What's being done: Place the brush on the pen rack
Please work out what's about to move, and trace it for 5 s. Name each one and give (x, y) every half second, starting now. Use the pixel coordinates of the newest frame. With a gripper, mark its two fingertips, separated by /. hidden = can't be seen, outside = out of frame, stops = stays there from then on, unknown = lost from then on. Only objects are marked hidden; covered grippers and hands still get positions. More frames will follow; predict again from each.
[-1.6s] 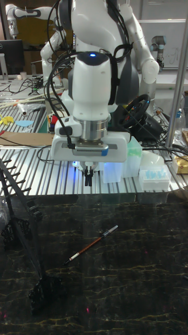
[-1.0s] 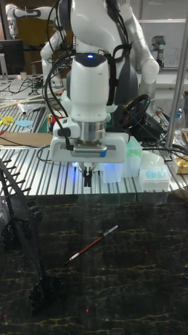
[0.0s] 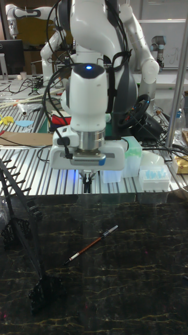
robot gripper: (85, 193)/(89, 193) (83, 198)/(86, 198) (82, 201)/(85, 201) (81, 202)/(85, 202) (81, 202)/(85, 203) (81, 206)/(84, 207) (81, 213)/(84, 214) (80, 219)/(84, 220) (82, 222)/(85, 223) (85, 224)/(88, 225) (86, 226)/(89, 227)

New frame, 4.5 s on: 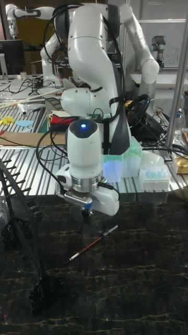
robot gripper: (85, 224)/(88, 225) (86, 226)/(89, 227) (88, 228)/(90, 229) (88, 228)/(90, 229) (88, 229)/(91, 231) (89, 231)/(92, 232) (90, 233)/(93, 234) stops

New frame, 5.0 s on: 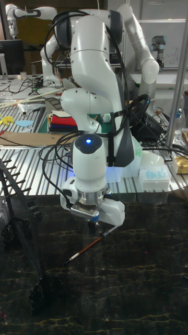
robot gripper: (90, 234)/(93, 235) (91, 235)/(94, 236) (91, 235)/(94, 237) (91, 236)/(94, 238) (91, 239)/(94, 241) (91, 242)/(93, 244) (90, 243)/(94, 246) (87, 241)/(97, 249) (84, 239)/(100, 251) (82, 239)/(101, 253) (80, 240)/(99, 254)

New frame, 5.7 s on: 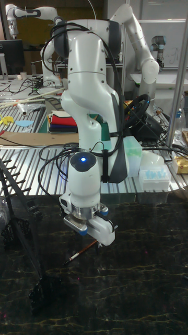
brown calligraphy brush: (91, 245) (91, 245) (91, 245) (91, 245) (91, 244) (90, 244) (90, 240) (89, 235) (88, 229) (86, 222) (84, 213)
robot gripper: (78, 241)/(97, 255) (78, 241)/(97, 255) (77, 241)/(96, 256) (77, 241)/(96, 256) (80, 244)/(92, 253) (84, 246)/(89, 250) (85, 244)/(88, 246) (84, 238)/(87, 240) (83, 233)/(87, 235) (81, 225)/(85, 227) (79, 216)/(83, 218)

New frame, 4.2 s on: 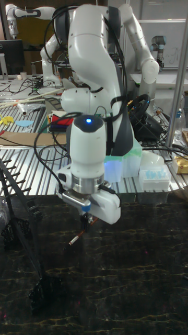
brown calligraphy brush: (88, 227) (85, 218) (83, 210) (82, 201) (80, 193) (76, 182) (72, 170) (70, 167) (67, 164) (65, 167) (63, 170)
robot gripper: (83, 231)/(86, 233) (80, 222)/(84, 224) (78, 213)/(82, 215) (77, 204)/(81, 206) (75, 196)/(79, 197) (73, 184)/(76, 185) (69, 172)/(73, 174) (68, 169)/(72, 170) (66, 166)/(70, 167) (64, 169)/(68, 170) (63, 171)/(67, 173)

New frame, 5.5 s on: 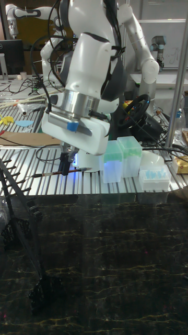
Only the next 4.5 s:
brown calligraphy brush: (61, 172) (61, 175) (61, 176) (58, 176) (57, 176) (56, 176) (55, 177) (53, 178) (52, 179) (51, 180)
robot gripper: (61, 174)/(65, 175) (60, 176)/(64, 178) (60, 178)/(64, 179) (57, 177)/(62, 179) (56, 177)/(60, 179) (55, 178)/(59, 179) (53, 178)/(58, 179) (52, 179)/(56, 181) (50, 180)/(54, 182) (49, 181)/(53, 183)

